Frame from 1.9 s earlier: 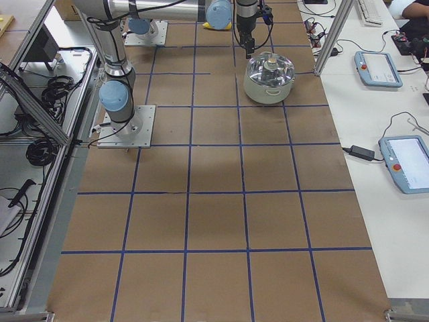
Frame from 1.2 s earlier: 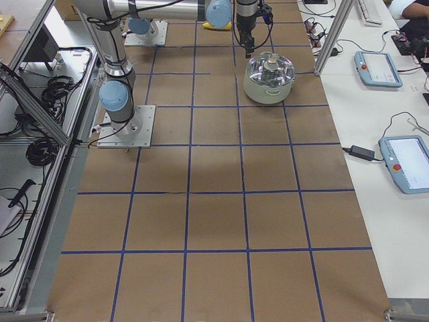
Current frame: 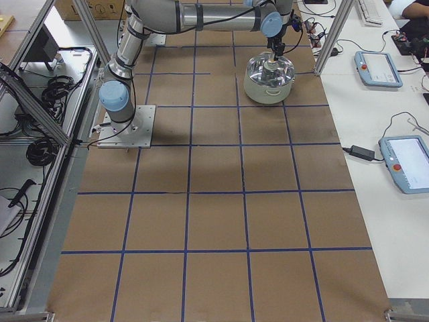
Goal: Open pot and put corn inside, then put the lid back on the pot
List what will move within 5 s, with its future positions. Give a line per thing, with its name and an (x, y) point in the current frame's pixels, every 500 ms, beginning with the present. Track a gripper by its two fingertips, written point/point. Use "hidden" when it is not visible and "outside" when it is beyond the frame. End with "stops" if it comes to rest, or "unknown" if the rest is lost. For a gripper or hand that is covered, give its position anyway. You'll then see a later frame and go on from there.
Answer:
glass pot lid: (270, 68) (270, 68) (270, 68) (270, 67) (269, 61) (265, 57) (258, 55) (250, 53) (246, 53) stops
robot's left gripper: outside outside outside outside outside outside outside/(222, 3) (222, 14)/(222, 21) (224, 19)/(223, 27) (222, 24)/(222, 28) (227, 23)/(227, 25)
robot's right gripper: (269, 48)/(275, 60) (272, 54)/(277, 65) (270, 57)/(275, 67) (268, 61)/(272, 67) (268, 56)/(272, 63) (263, 41)/(267, 48) (255, 37)/(259, 44) (247, 37)/(250, 45) (245, 43)/(248, 50) stops

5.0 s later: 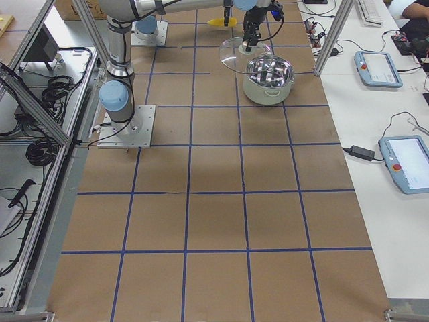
glass pot lid: (246, 55) (246, 54) (247, 54) (247, 55) (247, 56) (247, 56) (250, 57) (259, 58) (269, 60) (271, 63) (270, 65)
yellow corn cob: (223, 22) (240, 25) (258, 30) (277, 40) (274, 56) (270, 71) (268, 82) stops
robot's left gripper: (227, 23)/(227, 25) (243, 23)/(243, 25) (262, 29)/(262, 31) (278, 41)/(279, 44) (282, 54)/(283, 57) (281, 53)/(282, 60) (277, 35)/(278, 44) (261, 9)/(262, 18) outside outside outside
robot's right gripper: (245, 44)/(248, 51) (245, 44)/(248, 51) (246, 42)/(249, 50) (246, 44)/(249, 51) (246, 44)/(249, 51) (246, 44)/(250, 51) (246, 44)/(249, 51) (254, 43)/(257, 50) (267, 50)/(270, 57) (270, 54)/(274, 60) (269, 56)/(273, 63)

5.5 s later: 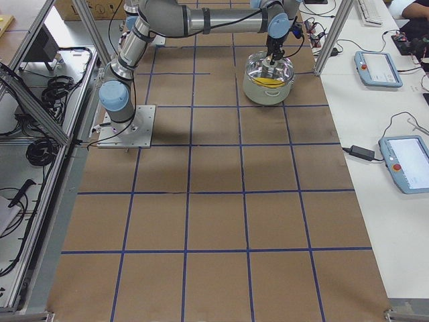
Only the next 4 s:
robot's right gripper: (268, 58)/(272, 64) (268, 58)/(272, 65) (269, 59)/(272, 66) (268, 59)/(272, 65) (269, 59)/(272, 66) (268, 59)/(272, 66) (268, 58)/(273, 66) (270, 53)/(277, 65) (262, 46)/(269, 57)

